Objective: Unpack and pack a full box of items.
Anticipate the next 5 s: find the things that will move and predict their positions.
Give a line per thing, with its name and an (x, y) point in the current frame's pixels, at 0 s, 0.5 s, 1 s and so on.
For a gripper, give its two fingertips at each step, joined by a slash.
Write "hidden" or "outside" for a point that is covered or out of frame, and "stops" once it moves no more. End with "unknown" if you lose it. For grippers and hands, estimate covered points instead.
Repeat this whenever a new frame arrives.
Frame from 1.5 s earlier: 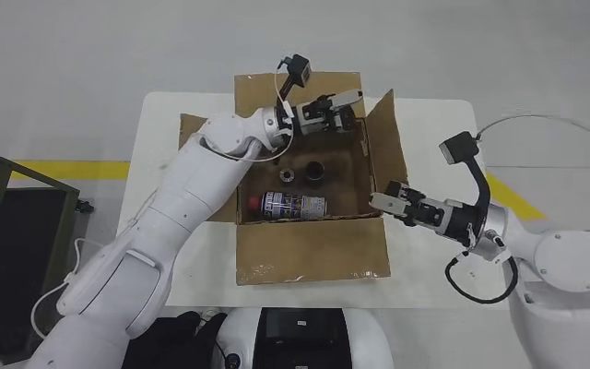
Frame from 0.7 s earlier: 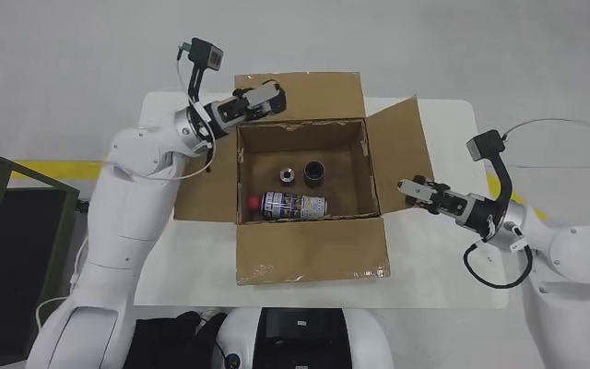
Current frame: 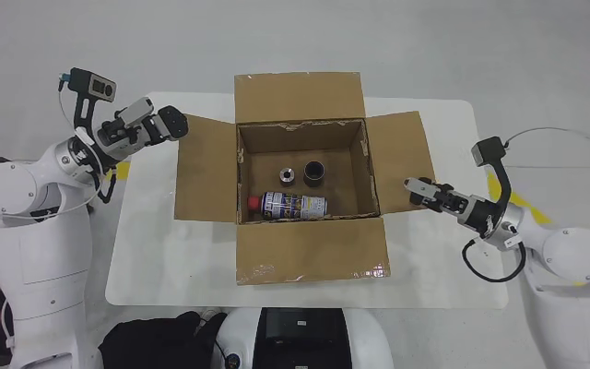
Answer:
robot's right gripper: (407, 182)/(411, 186) (404, 171)/(414, 179) (384, 175)/(393, 186) (366, 179)/(372, 190) (385, 157)/(402, 156) (309, 165)/(337, 142) (292, 177)/(326, 145) (292, 177)/(326, 145) (292, 190)/(325, 148) (290, 193)/(321, 149) (289, 192)/(322, 154)

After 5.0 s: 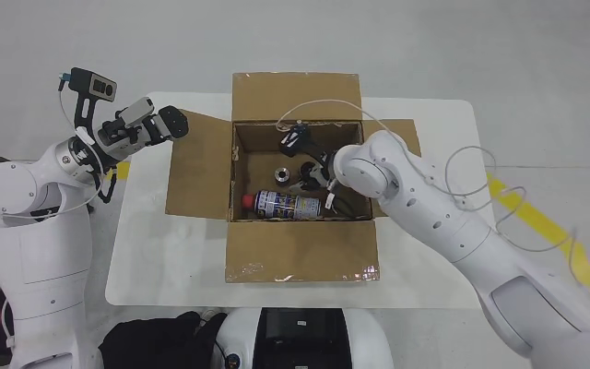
dark metal tube: (309, 173) (308, 173) (307, 173) (305, 169) (303, 159) (315, 149) (336, 141) (352, 134) (386, 131) (436, 130) (460, 148)
robot's right gripper: (289, 192)/(322, 154) (288, 192)/(322, 158) (292, 189)/(316, 166) (294, 182)/(312, 165) (291, 170)/(307, 155) (300, 152)/(318, 136) (336, 143)/(357, 127) (335, 143)/(357, 127) (343, 138)/(365, 123) (428, 132)/(455, 125) (446, 144)/(473, 142)

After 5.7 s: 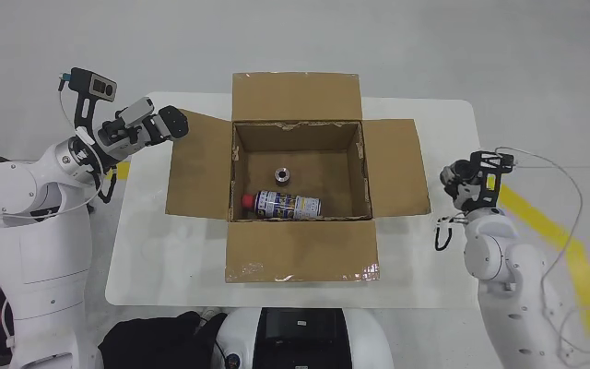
dark metal tube: (458, 174) (453, 180) (454, 181) (452, 183) (451, 186) (451, 186) (451, 186) hidden hidden hidden hidden
robot's right gripper: (445, 168)/(469, 171) (440, 174)/(463, 178) (442, 175)/(465, 179) (441, 178)/(464, 183) (437, 178)/(466, 184) (445, 170)/(493, 181) (464, 136)/(535, 149) (370, 152)/(433, 119) (314, 193)/(344, 137) (291, 207)/(314, 149) (290, 205)/(315, 148)

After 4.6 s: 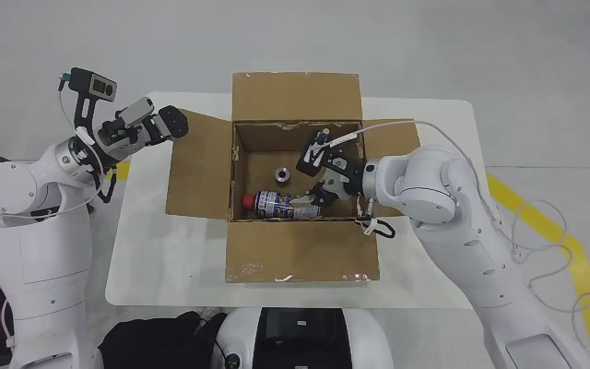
small silver metal cylinder: (282, 176) (282, 176) (282, 176) (282, 176) (282, 175) (279, 169) (275, 160) (296, 168) hidden hidden (378, 170)
robot's right gripper: (291, 207)/(314, 149) (287, 201)/(312, 144) (264, 202)/(278, 148) (274, 198)/(287, 150) (271, 193)/(282, 159) (276, 181)/(281, 168) (268, 170)/(273, 155) (290, 176)/(296, 158) (324, 180)/(333, 161) (324, 180)/(333, 161) (331, 178)/(340, 160)

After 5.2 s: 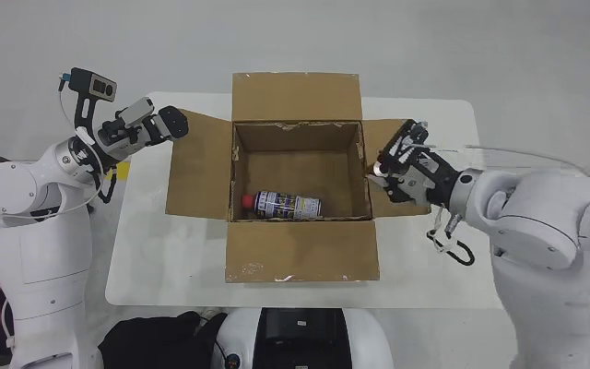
small silver metal cylinder: (378, 170) (435, 197) (451, 220) (439, 215) (442, 213) (444, 213) (445, 213) (446, 213) (447, 214) (447, 214) hidden
robot's right gripper: (366, 176)/(378, 160) (444, 201)/(459, 192) (440, 220)/(456, 214) (426, 213)/(442, 207) (431, 211)/(446, 206) (440, 208)/(456, 206) (440, 207)/(455, 206) (433, 208)/(466, 206) (453, 191)/(502, 188) (394, 179)/(462, 146) (352, 200)/(410, 153)

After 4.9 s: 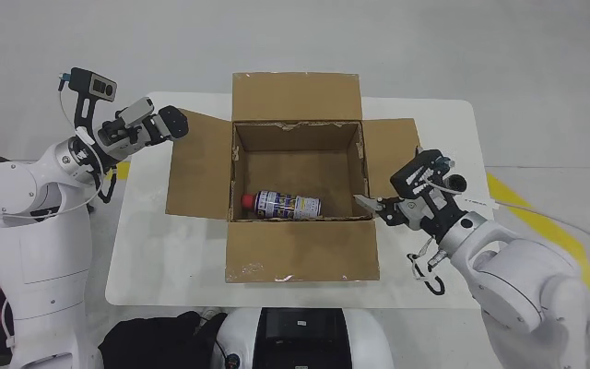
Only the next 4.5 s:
robot's right gripper: (352, 200)/(409, 153) (352, 200)/(410, 153) (312, 198)/(352, 137) (275, 213)/(293, 153) (277, 207)/(293, 150) (282, 205)/(297, 149) (273, 209)/(289, 157) (271, 223)/(284, 174) (273, 229)/(288, 185) (276, 221)/(286, 192)

